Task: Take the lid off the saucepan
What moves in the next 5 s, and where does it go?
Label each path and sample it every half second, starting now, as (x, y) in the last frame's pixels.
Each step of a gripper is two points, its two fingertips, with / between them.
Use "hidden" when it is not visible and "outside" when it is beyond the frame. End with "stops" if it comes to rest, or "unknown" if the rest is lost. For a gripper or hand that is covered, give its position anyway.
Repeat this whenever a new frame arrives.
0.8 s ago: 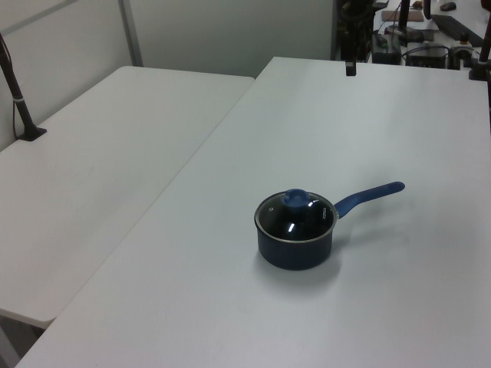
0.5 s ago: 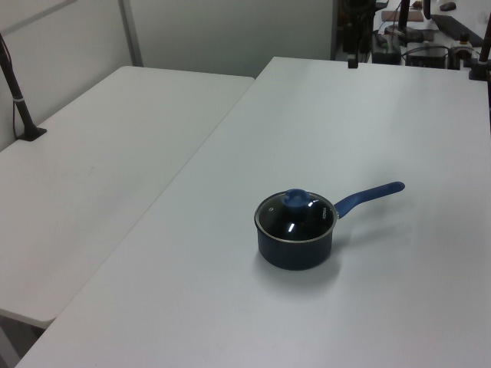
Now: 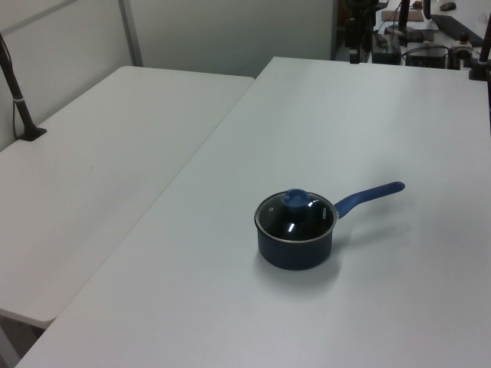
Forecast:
gripper: (366, 50)/(355, 64) (367, 49)/(355, 63) (364, 53)/(354, 63) (356, 60)/(349, 71) (340, 87)/(340, 100) (313, 144)/(312, 164) (295, 176)/(292, 199) (296, 180)/(292, 203) (298, 196)/(294, 219) (296, 198)/(292, 216) (294, 194)/(290, 211)

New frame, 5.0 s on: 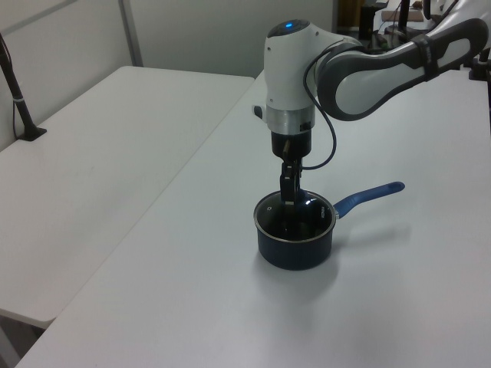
glass lid with blue knob: (295, 215) (297, 208) (305, 177) (317, 133) (326, 114) (329, 134) (330, 147) (330, 149) stops
gripper: (294, 194)/(290, 211) (295, 190)/(291, 206) (305, 162)/(300, 177) (315, 114)/(308, 127) (327, 99)/(321, 109) (330, 122)/(325, 133) (332, 132)/(327, 142) (332, 135)/(327, 146) (331, 135)/(327, 146) (333, 137)/(329, 149) (334, 136)/(328, 152)

